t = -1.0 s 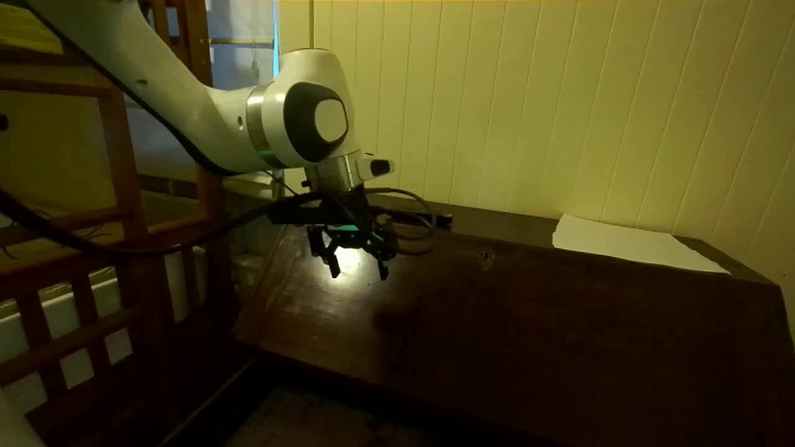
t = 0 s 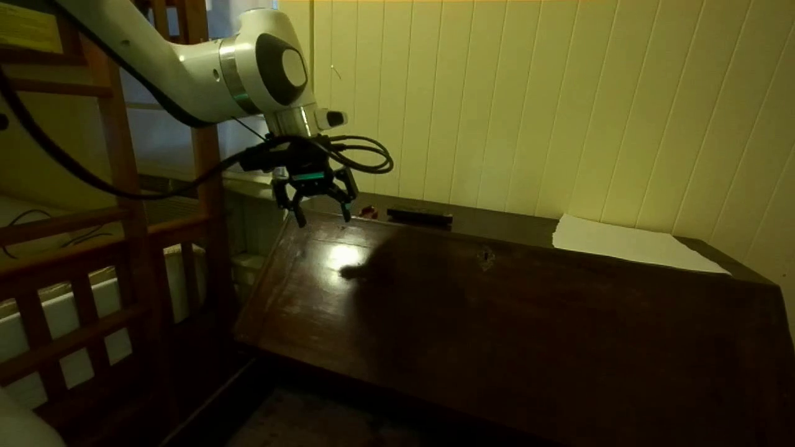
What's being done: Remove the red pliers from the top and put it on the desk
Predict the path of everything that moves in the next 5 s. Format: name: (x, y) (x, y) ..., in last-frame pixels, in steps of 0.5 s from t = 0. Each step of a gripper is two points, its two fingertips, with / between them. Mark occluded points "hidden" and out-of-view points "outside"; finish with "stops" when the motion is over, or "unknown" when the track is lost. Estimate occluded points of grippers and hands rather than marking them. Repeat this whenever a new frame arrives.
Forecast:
red pliers: (368, 214) (368, 214) (368, 214) (368, 214) (368, 214) (368, 214) (368, 214) (365, 214) (356, 215) (354, 234) (366, 287)
gripper: (348, 220)/(307, 226) (344, 189)/(307, 193) (365, 191)/(332, 193) (380, 197)/(348, 199) (386, 203)/(353, 205) (384, 208)/(354, 209) (378, 212)/(358, 210) (378, 212)/(360, 210) (359, 206)/(340, 198) (357, 237)/(341, 223) (376, 298)/(363, 278)

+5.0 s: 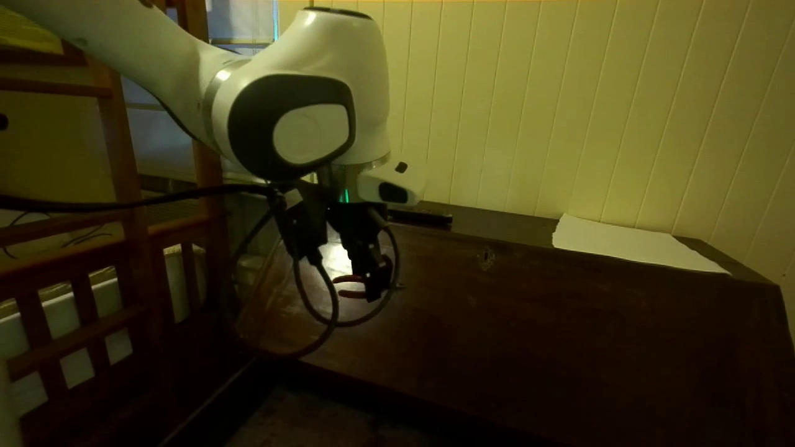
red pliers: (366, 287) (425, 314) (422, 317) (427, 382) (459, 409) (492, 434) hidden hidden hidden hidden hidden
gripper: (376, 298)/(363, 278) (433, 327)/(419, 305) (428, 330)/(416, 308) (430, 394)/(423, 370) outside/(484, 423) outside/(490, 425) outside outside outside outside outside

